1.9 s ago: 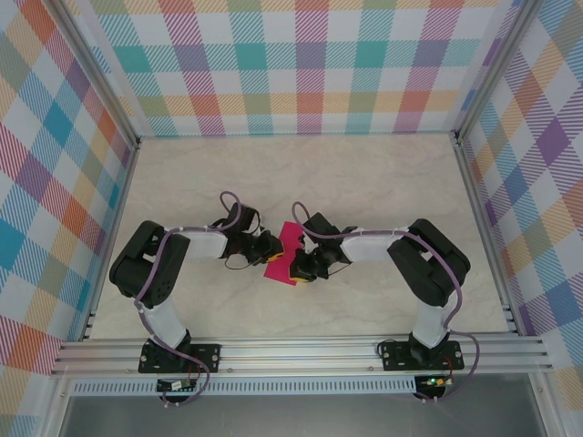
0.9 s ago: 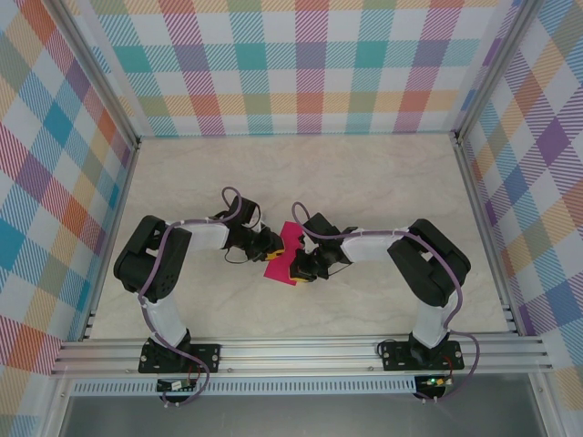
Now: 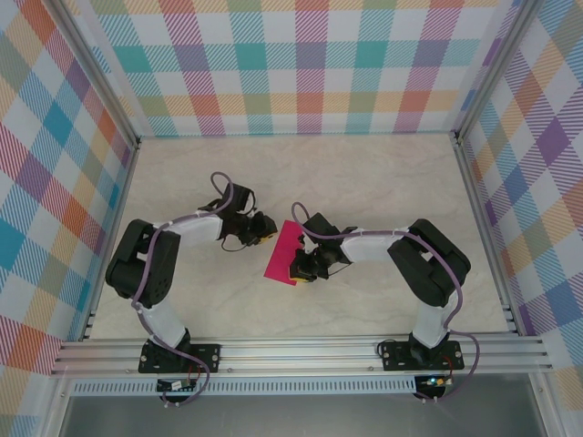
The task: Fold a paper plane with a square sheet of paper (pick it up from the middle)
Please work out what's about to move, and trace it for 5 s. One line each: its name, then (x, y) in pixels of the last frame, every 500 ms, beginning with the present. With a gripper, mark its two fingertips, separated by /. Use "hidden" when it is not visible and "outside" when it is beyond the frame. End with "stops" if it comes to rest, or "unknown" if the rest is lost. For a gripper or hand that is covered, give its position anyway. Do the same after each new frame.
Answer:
robot's left gripper: (271, 235)/(276, 232) (288, 249)/(290, 248) stops
robot's right gripper: (292, 279)/(293, 280) (291, 279)/(293, 279) (292, 279)/(294, 279) (286, 274)/(288, 275) (293, 285)/(296, 286) (285, 272)/(288, 272) (296, 284)/(300, 285) (303, 263)/(310, 267) (298, 260)/(304, 264) (297, 260)/(303, 264) (294, 257)/(298, 260)

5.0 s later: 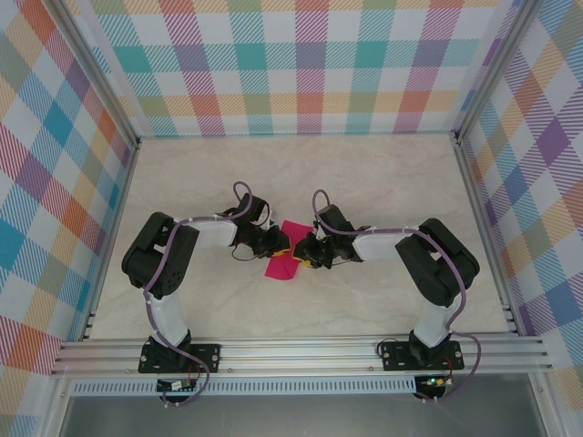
red folded paper: (289, 249) (309, 247) (333, 242) (359, 246) (355, 242) (356, 244) (354, 246) (330, 255) (318, 257) (309, 257) (307, 256)
robot's left gripper: (286, 250)/(290, 248) (279, 232)/(288, 227) (242, 233)/(256, 228) (230, 239)/(249, 231) (232, 241)/(251, 232) (235, 244)/(254, 235) (230, 243)/(250, 234) (218, 244)/(238, 234) (228, 250)/(247, 241) (241, 257)/(260, 248) (257, 253)/(268, 248)
robot's right gripper: (294, 257)/(298, 260) (299, 254)/(300, 254) (335, 249)/(336, 249) (360, 251)/(362, 251) (355, 243)/(357, 243) (353, 245)/(354, 246) (356, 245)/(358, 245) (309, 261)/(312, 260) (292, 255)/(301, 255) (301, 272)/(304, 273) (298, 264)/(305, 267)

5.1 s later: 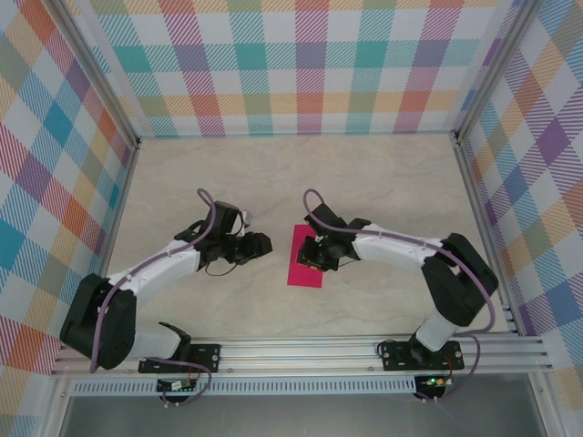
robot's left gripper: (261, 254)/(272, 249) (292, 245)/(297, 243) (297, 246)/(301, 245) (297, 246)/(300, 245) (296, 246)/(300, 245) (296, 246)/(300, 245) (296, 247)/(299, 246) (296, 247)/(299, 246) (295, 247)/(300, 246) (288, 242)/(300, 243) (299, 278)/(314, 292)
robot's right gripper: (301, 262)/(309, 264) (322, 273)/(331, 278) (315, 271)/(324, 276) (313, 270)/(323, 275) (312, 271)/(322, 277) (314, 270)/(325, 276) (313, 270)/(323, 276) (308, 263)/(318, 269) (309, 256)/(316, 261) stops

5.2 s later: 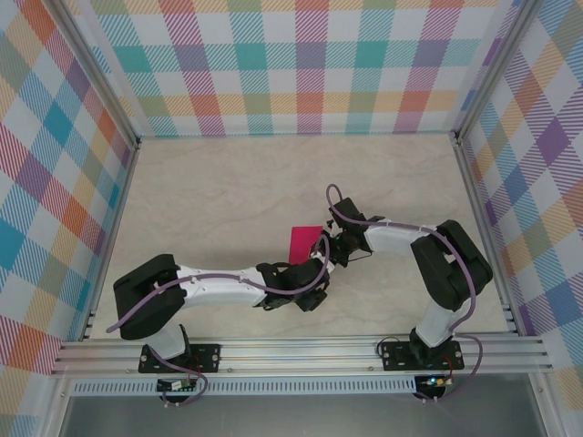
robot's left gripper: (304, 278)/(318, 294) (310, 275)/(311, 277) (307, 271)/(307, 271) (303, 272)/(303, 272) (300, 270)/(300, 270) (298, 265)/(298, 265) (296, 264)/(296, 264) stops
robot's right gripper: (310, 259)/(313, 261) (312, 258)/(315, 261) (318, 249)/(325, 254) (310, 235)/(313, 237) (311, 244)/(313, 245) (311, 244)/(314, 245) (311, 244)/(314, 245) (311, 244)/(314, 245) (310, 244)/(314, 245) (310, 244)/(314, 245) (314, 237)/(318, 239)

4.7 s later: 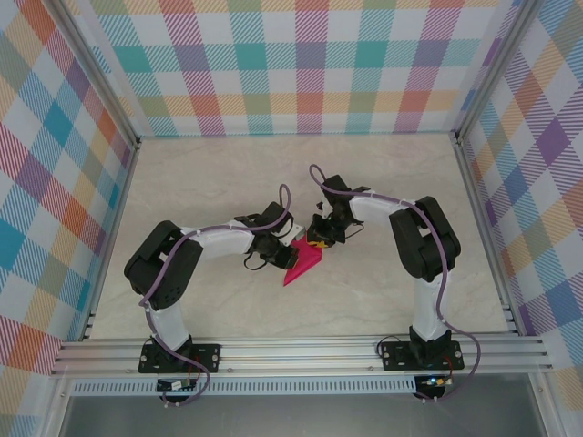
robot's right gripper: (309, 244)/(313, 245) (317, 245)/(320, 247) (293, 272)/(294, 272) (290, 276)/(291, 277) (291, 279)/(293, 280) (289, 279)/(291, 280) (289, 284)/(291, 285) (288, 284)/(289, 285) (295, 272)/(297, 274) (296, 274)/(298, 275) (304, 263)/(305, 264)

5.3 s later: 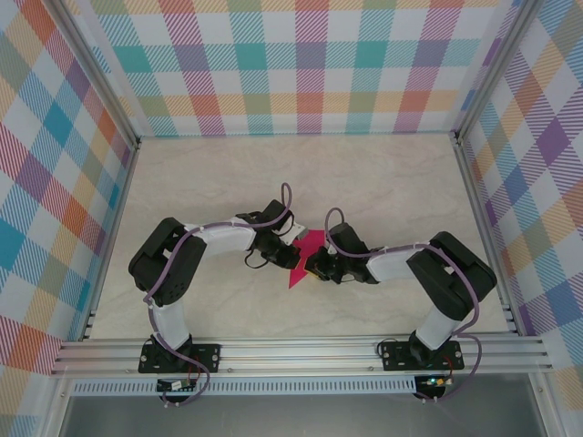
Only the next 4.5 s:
robot's right gripper: (305, 268)/(307, 270) (311, 255)/(313, 256) (312, 261)/(314, 262) (316, 255)/(318, 256) (316, 252)/(318, 253) (318, 254)/(320, 255) (317, 253)/(319, 254) (315, 259)/(316, 259) (302, 273)/(304, 274) (292, 284)/(294, 285)

